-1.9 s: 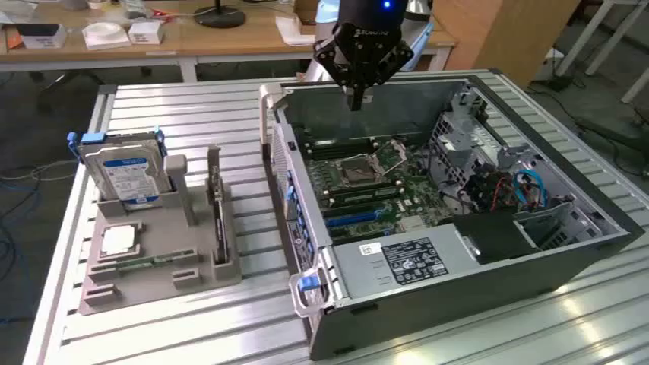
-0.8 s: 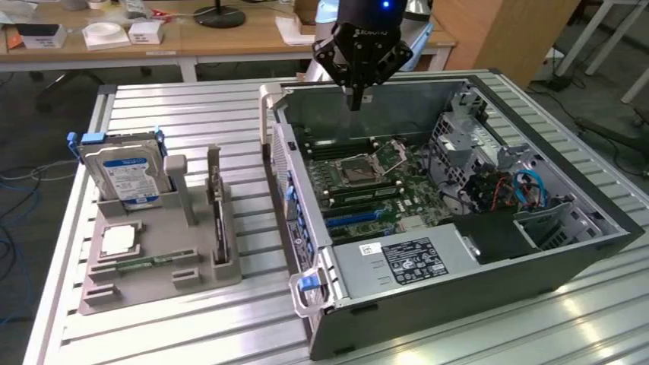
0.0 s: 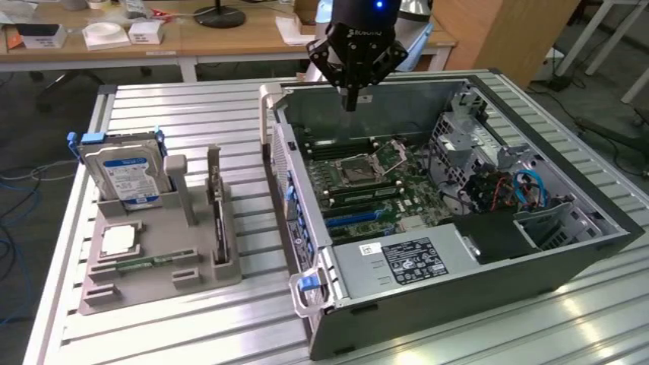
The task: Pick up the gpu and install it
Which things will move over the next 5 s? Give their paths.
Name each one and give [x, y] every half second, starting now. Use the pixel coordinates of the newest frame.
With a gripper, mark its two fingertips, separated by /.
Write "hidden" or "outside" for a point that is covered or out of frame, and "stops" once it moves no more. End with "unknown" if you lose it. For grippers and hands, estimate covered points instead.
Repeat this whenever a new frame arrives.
gripper: [347, 110]/[347, 110] [345, 110]/[345, 110] [344, 110]/[343, 110] [342, 110]/[342, 110] [340, 111]/[340, 111] [338, 111]/[338, 111] [336, 111]/[335, 111] [333, 111]/[333, 111] stops

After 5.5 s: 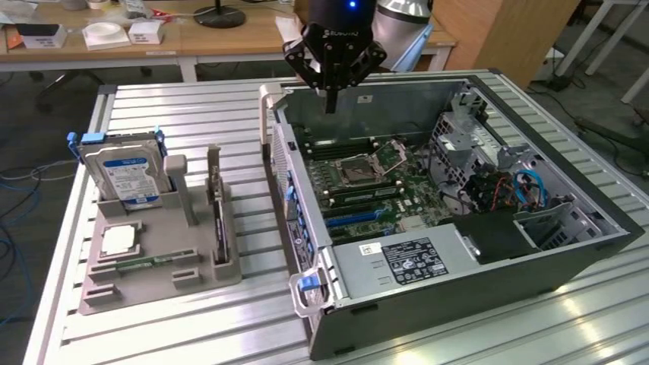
gripper: [328, 112]/[327, 112] [326, 112]/[326, 112] [325, 112]/[325, 112] [325, 112]/[325, 112] [324, 112]/[324, 112] [323, 112]/[322, 112] [321, 113]/[321, 113] [320, 113]/[320, 113] [318, 113]/[318, 113] stops

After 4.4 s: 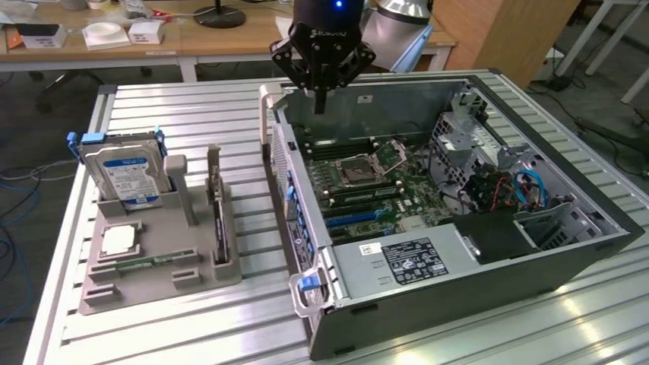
gripper: [317, 113]/[316, 113] [314, 113]/[314, 113] [314, 113]/[314, 113] [310, 114]/[310, 114] [301, 115]/[300, 115] [293, 116]/[293, 116] [287, 116]/[287, 116] [281, 117]/[281, 117] [274, 118]/[274, 118] [268, 118]/[268, 118] [262, 119]/[262, 119]

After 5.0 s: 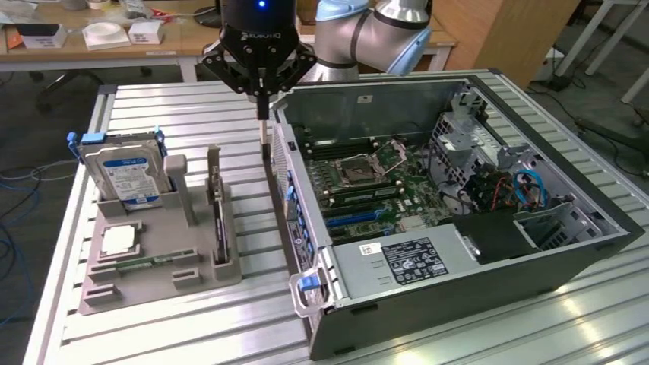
gripper: [262, 119]/[262, 119] [258, 120]/[258, 120] [253, 120]/[253, 120] [246, 121]/[246, 121] [240, 122]/[240, 122] [235, 122]/[235, 122] [230, 123]/[230, 123] [225, 123]/[225, 123] [221, 124]/[220, 124] [215, 124]/[215, 124] [210, 125]/[210, 125]

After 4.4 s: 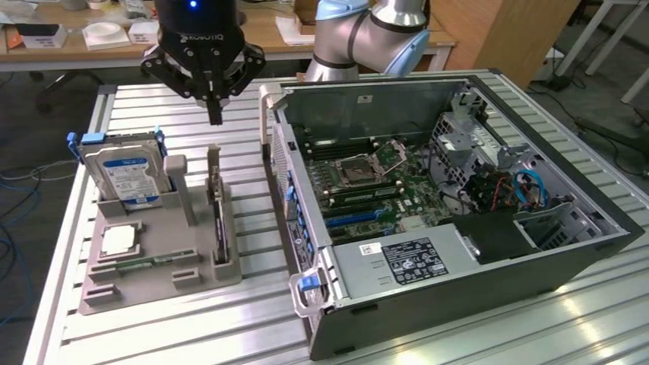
gripper: [216, 124]/[216, 124] [211, 125]/[211, 125] [206, 126]/[206, 126] [200, 126]/[200, 126] [197, 127]/[197, 127] [197, 127]/[197, 127] [205, 126]/[189, 128] [214, 125]/[179, 127] [219, 123]/[173, 127] stops

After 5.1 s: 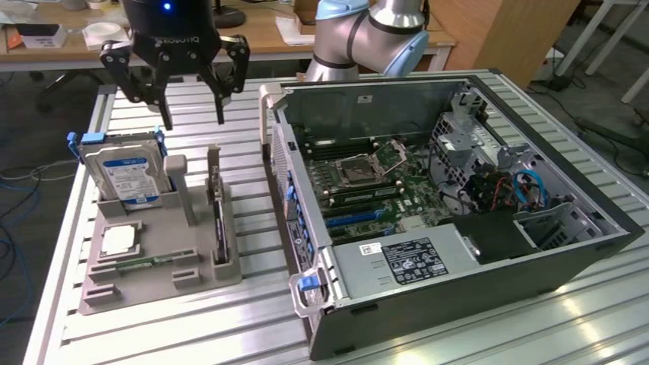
gripper: [219, 124]/[172, 129] [219, 127]/[173, 133] [219, 130]/[174, 136] [220, 133]/[174, 139] [220, 135]/[174, 141] [220, 138]/[175, 144] [220, 141]/[175, 147] [221, 146]/[176, 153] [222, 150]/[176, 156] stops

